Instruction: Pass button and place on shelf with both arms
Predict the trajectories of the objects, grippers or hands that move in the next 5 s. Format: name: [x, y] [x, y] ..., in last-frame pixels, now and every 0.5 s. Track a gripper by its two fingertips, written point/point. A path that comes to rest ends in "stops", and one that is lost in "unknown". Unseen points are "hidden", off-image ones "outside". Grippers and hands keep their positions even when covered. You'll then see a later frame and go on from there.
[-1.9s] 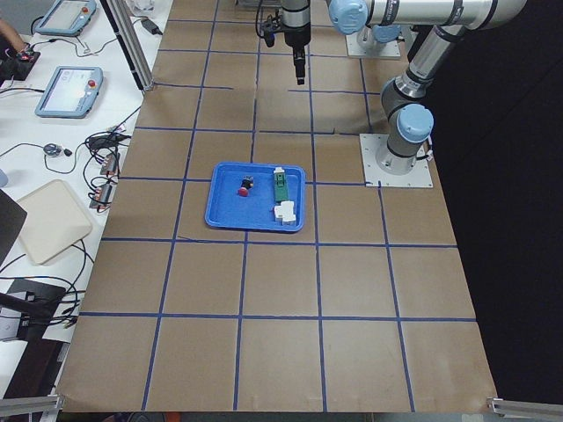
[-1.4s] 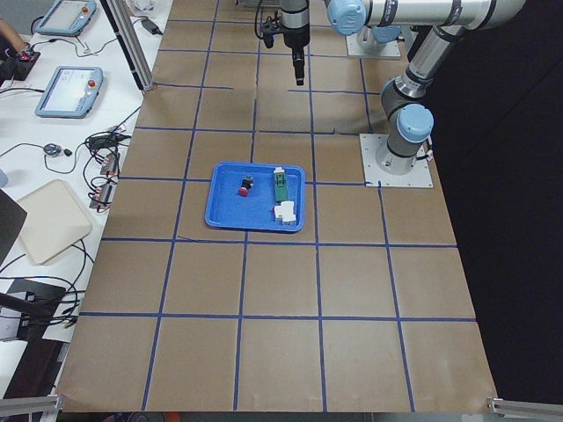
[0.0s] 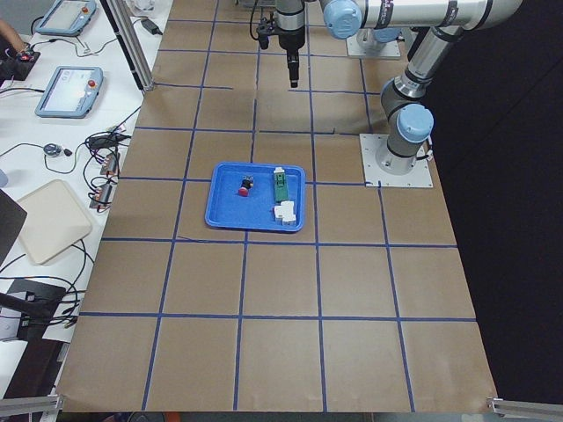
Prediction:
robot's left gripper: [295, 87]/[293, 70] [282, 103]/[276, 85] [268, 142]/[252, 125] [261, 174]/[238, 159] [252, 194]/[228, 183] [251, 196]/[227, 190] [252, 196]/[228, 192] [254, 195]/[230, 192] [256, 195]/[232, 192] [258, 193]/[235, 191] [257, 193]/[238, 190]

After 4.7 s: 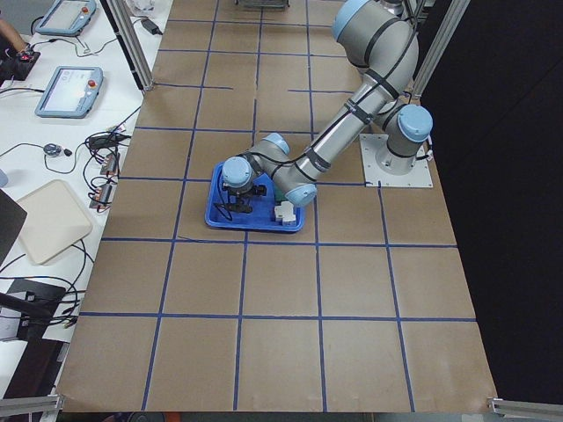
robot's left gripper: [258, 193]/[235, 190] [255, 192]/[242, 191] [256, 187]/[246, 187] [249, 164]/[239, 162] [242, 104]/[237, 104] [251, 60]/[249, 60] [255, 43]/[253, 44] [260, 31]/[257, 31] [264, 22]/[262, 22] [265, 18]/[262, 18] [265, 18]/[262, 18]
robot's right gripper: outside outside outside outside outside outside outside outside [271, 3]/outside [275, 5]/[252, 3] [276, 5]/[253, 2]

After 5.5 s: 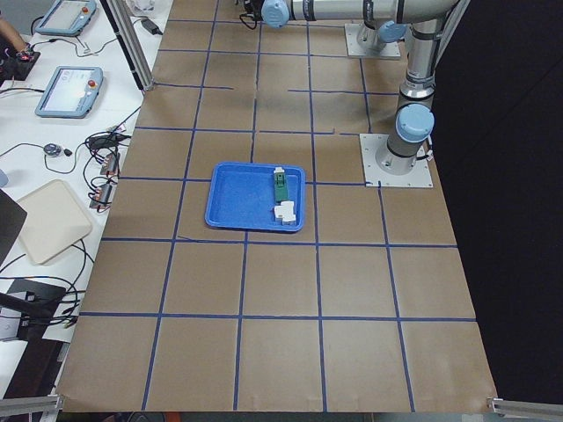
robot's left gripper: [265, 16]/[262, 17] [265, 16]/[262, 16] [264, 16]/[262, 16] [265, 15]/[262, 15] [271, 13]/[254, 15] [265, 21]/[243, 21] [255, 57]/[232, 49] [261, 83]/[245, 67] [281, 83]/[273, 67] [287, 89]/[283, 73] [289, 85]/[286, 68]
robot's right gripper: [275, 5]/[252, 3] [275, 5]/[253, 3] [270, 6]/[259, 5] [269, 6]/[259, 5] [269, 6]/[259, 5] [268, 3]/[258, 2] outside outside outside outside outside

